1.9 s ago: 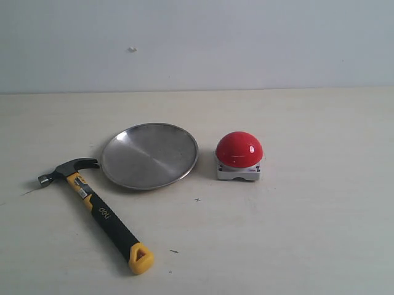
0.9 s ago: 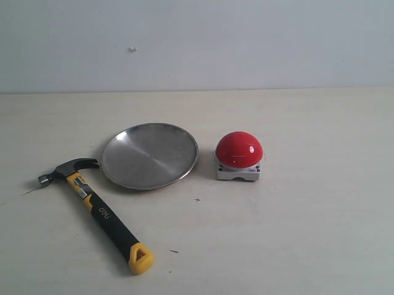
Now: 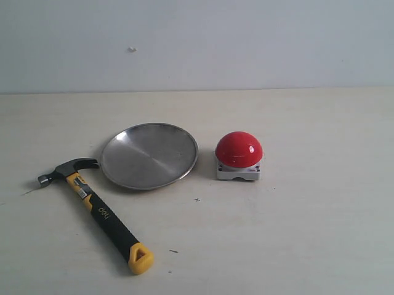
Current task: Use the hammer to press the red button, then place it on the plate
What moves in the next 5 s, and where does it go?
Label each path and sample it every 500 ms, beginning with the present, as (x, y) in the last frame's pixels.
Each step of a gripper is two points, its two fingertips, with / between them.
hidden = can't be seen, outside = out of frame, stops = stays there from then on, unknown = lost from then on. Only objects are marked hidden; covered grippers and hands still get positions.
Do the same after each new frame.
robot's left gripper: outside (50, 155)/(50, 154) (78, 136)/(79, 136) (79, 133)/(79, 133) (100, 147)/(100, 147) (72, 192)/(73, 192) (46, 201)/(61, 186) (72, 203)/(91, 178) (73, 197)/(92, 173) (70, 201)/(93, 175) (62, 200)/(85, 175)

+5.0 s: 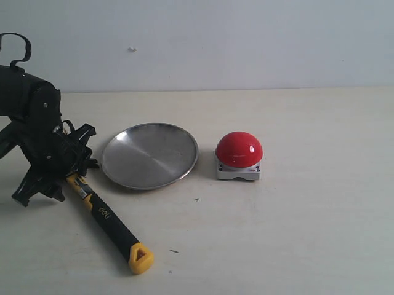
black and yellow claw hammer: (98, 211) (98, 211) (98, 211) (101, 210) (111, 204) (104, 209) (92, 219) (90, 220) (90, 220) (81, 225) (71, 228)
robot's left gripper: (62, 200)/(85, 175) (63, 199)/(86, 174) (64, 199)/(87, 174) (68, 204)/(91, 180) (76, 197)/(89, 184) (72, 195)/(86, 184) (65, 198)/(82, 189) (64, 199)/(80, 190) (64, 199)/(80, 190) (64, 197)/(81, 190) (58, 193)/(76, 188)

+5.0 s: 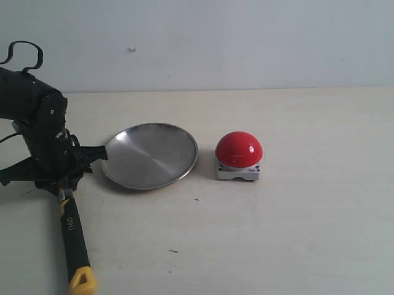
black and yellow claw hammer: (71, 228) (64, 232) (57, 235) (49, 239) (40, 247) (36, 243) (35, 239) (32, 240) (31, 238) (33, 230) (40, 228)
robot's left gripper: (58, 193)/(76, 188) (55, 192)/(73, 188) (50, 193)/(69, 190) (51, 201)/(70, 198) (44, 210)/(64, 208) (41, 202)/(61, 201) (41, 196)/(61, 196) (39, 198)/(59, 198) (39, 198)/(59, 198) (43, 185)/(62, 186) (49, 183)/(68, 183)
robot's right gripper: outside outside outside outside outside outside outside outside outside outside (385, 131)/(385, 131)

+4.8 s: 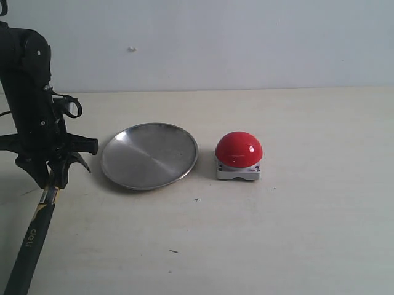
black and yellow claw hammer: (36, 230) (46, 224) (56, 223) (64, 224) (73, 222) (80, 219) (81, 216) (82, 213) (82, 212) (81, 211) (78, 209)
robot's left gripper: (47, 186)/(66, 186) (58, 178)/(77, 178) (67, 179)/(85, 178) (74, 179)/(92, 178) (82, 178)/(99, 176) (89, 175)/(106, 172) (93, 171)/(109, 168) (98, 166)/(114, 163) (97, 165)/(113, 162) (88, 166)/(121, 160) (62, 134)/(100, 129)
robot's right gripper: outside (295, 160)/(297, 161) (222, 216)/(231, 216) (122, 241)/(153, 235) (62, 244)/(100, 243) (42, 239)/(81, 243) (39, 235)/(77, 242) (45, 236)/(70, 241) (51, 240)/(68, 243) (51, 240)/(68, 241) (56, 235)/(73, 236)

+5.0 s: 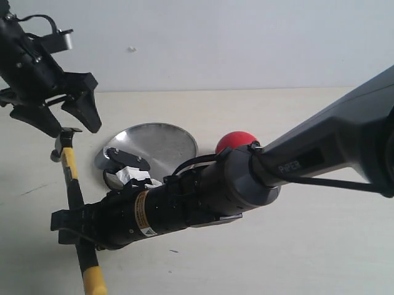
black and yellow claw hammer: (78, 209) (82, 176) (162, 157) (230, 148) (255, 169) (276, 151) (357, 144) (324, 184) (284, 156) (292, 141) (313, 130)
robot's left gripper: (62, 134)/(100, 129) outside/(35, 74) outside outside outside outside outside stops
robot's right gripper: (56, 235)/(73, 236) (64, 197)/(83, 195) (113, 166)/(134, 163) (214, 181)/(234, 177) (230, 194)/(249, 188) (252, 174)/(272, 168) (348, 167)/(371, 161) (305, 198)/(325, 199) (266, 177)/(285, 176) (256, 105)/(275, 105) (292, 144)/(312, 147)

